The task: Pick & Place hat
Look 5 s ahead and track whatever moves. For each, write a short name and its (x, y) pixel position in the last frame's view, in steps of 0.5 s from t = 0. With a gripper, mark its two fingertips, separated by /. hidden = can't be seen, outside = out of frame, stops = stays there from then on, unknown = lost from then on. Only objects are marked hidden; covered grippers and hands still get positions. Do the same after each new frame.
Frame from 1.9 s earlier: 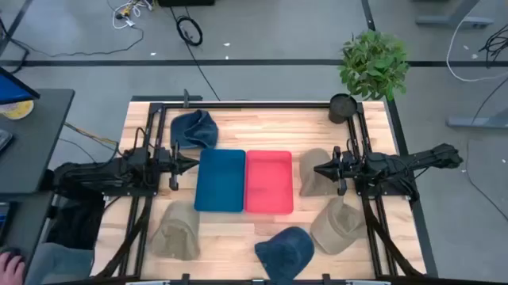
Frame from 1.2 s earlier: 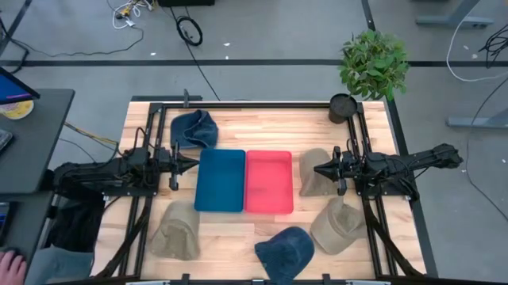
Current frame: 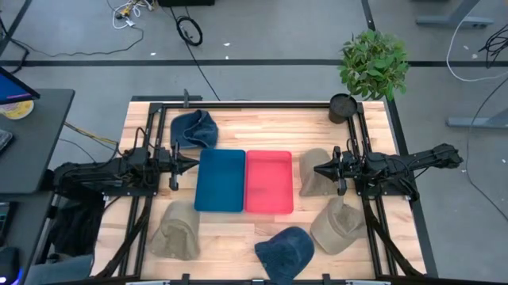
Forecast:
robot's right gripper: (314, 170)/(314, 169) (314, 170)/(314, 169) (314, 169)/(314, 168) (314, 166)/(314, 165) (328, 142)/(327, 142) (346, 127)/(345, 127) (361, 109)/(360, 108) (356, 100)/(355, 100) (360, 85)/(359, 85) (321, 121)/(321, 120) (293, 176)/(293, 175)

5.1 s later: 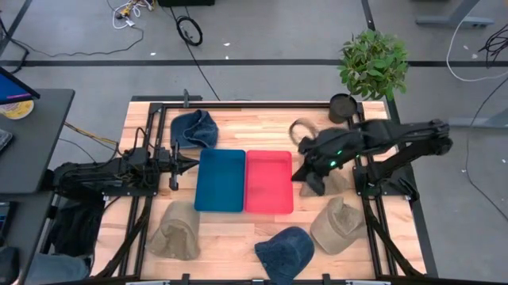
dark blue denim cap: (285, 253) (285, 253) (285, 253) (285, 253) (285, 256) (286, 259) (280, 256) (279, 241) (275, 193) (272, 185) (271, 188)
robot's right gripper: (291, 184)/(291, 183) (289, 211)/(291, 205) (296, 239)/(302, 232) (301, 234)/(307, 229) (301, 237)/(306, 231) (296, 241)/(297, 240) (288, 240)/(288, 240) (289, 228)/(290, 228) (285, 175)/(285, 175) (284, 166)/(284, 166) (280, 174)/(280, 174)

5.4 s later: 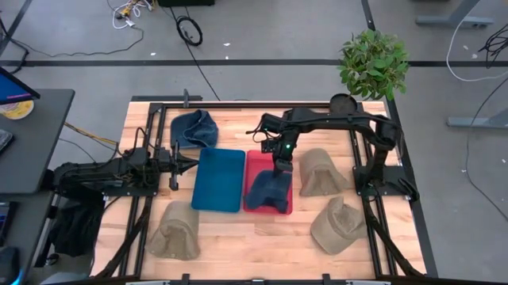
robot's right gripper: (275, 177)/(275, 177) (270, 168)/(270, 164) (271, 164)/(272, 152) (257, 151)/(263, 143) (278, 158)/(284, 151) (294, 163)/(300, 155) (322, 190)/(327, 184) (334, 216)/(340, 210) (333, 231)/(340, 227) (330, 230)/(335, 227) (336, 224)/(341, 221)

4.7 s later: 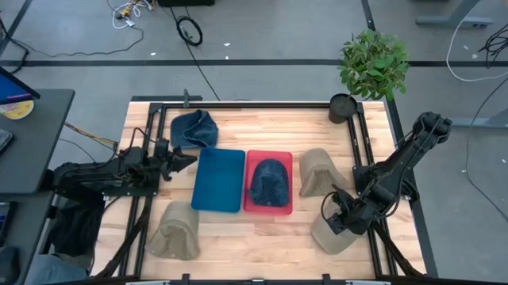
beige cap: (337, 226) (337, 226) (336, 229) (328, 230) (313, 203) (292, 175) (276, 167) (276, 165) (279, 160) (281, 161) (285, 165)
robot's left gripper: (198, 159)/(198, 159) (198, 159)/(198, 159) (198, 162)/(198, 162) (193, 156)/(193, 156) (199, 150)/(199, 150) (218, 141)/(213, 143) (241, 150)/(237, 146) (252, 150)/(250, 143) (278, 148)/(275, 142) (273, 163)/(272, 162) (270, 170)/(268, 169)
robot's right gripper: (333, 226)/(338, 223) (335, 224)/(340, 221) (333, 227)/(334, 226) (329, 234)/(329, 234) (318, 197)/(318, 197) (298, 176)/(298, 176) (285, 170)/(285, 170) (286, 167)/(286, 167) (286, 165)/(286, 165) (291, 166)/(291, 166) (294, 166)/(294, 166)

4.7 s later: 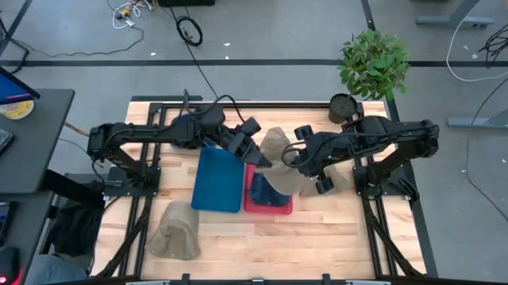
beige cap: (281, 162) (287, 167) (290, 169) (293, 171) (297, 173) (292, 172) (286, 171) (276, 171) (250, 167) (225, 151) (216, 156)
robot's left gripper: (272, 167)/(271, 166) (266, 173)/(266, 172) (263, 168)/(266, 167) (270, 159)/(271, 156) (266, 161)/(267, 158) (270, 161)/(271, 161) (272, 167)/(272, 168) (270, 169)/(270, 169) (245, 161)/(245, 161) (218, 143)/(219, 143) (213, 152)/(214, 152)
robot's right gripper: (292, 166)/(292, 166) (298, 167)/(298, 167) (298, 168)/(298, 168) (297, 168)/(297, 168) (305, 174)/(305, 174) (296, 171)/(296, 171) (288, 169)/(288, 169) (284, 169)/(284, 167) (283, 170)/(282, 161) (268, 145)/(273, 132) (260, 125)/(267, 115)

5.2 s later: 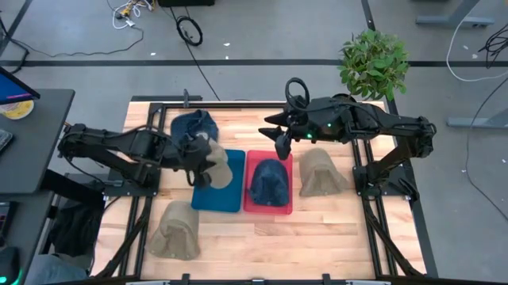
beige cap: (216, 162) (224, 178) stops
robot's left gripper: (214, 163)/(215, 163) (223, 177)/(222, 178) (219, 179)/(219, 180) (219, 179)/(219, 179) (218, 182)/(218, 182) (221, 174)/(218, 181) (216, 171)/(216, 182) (222, 154)/(226, 166) (206, 140)/(212, 152) (206, 147)/(211, 160) (206, 148)/(210, 161)
robot's right gripper: (259, 130)/(265, 121) (261, 131)/(266, 120) (264, 123)/(269, 113) (263, 109)/(270, 101) (260, 107)/(268, 99) (256, 108)/(263, 100) (264, 116)/(272, 108) (305, 143)/(310, 132) (320, 169)/(320, 158) (319, 179)/(321, 166) (323, 176)/(326, 166)

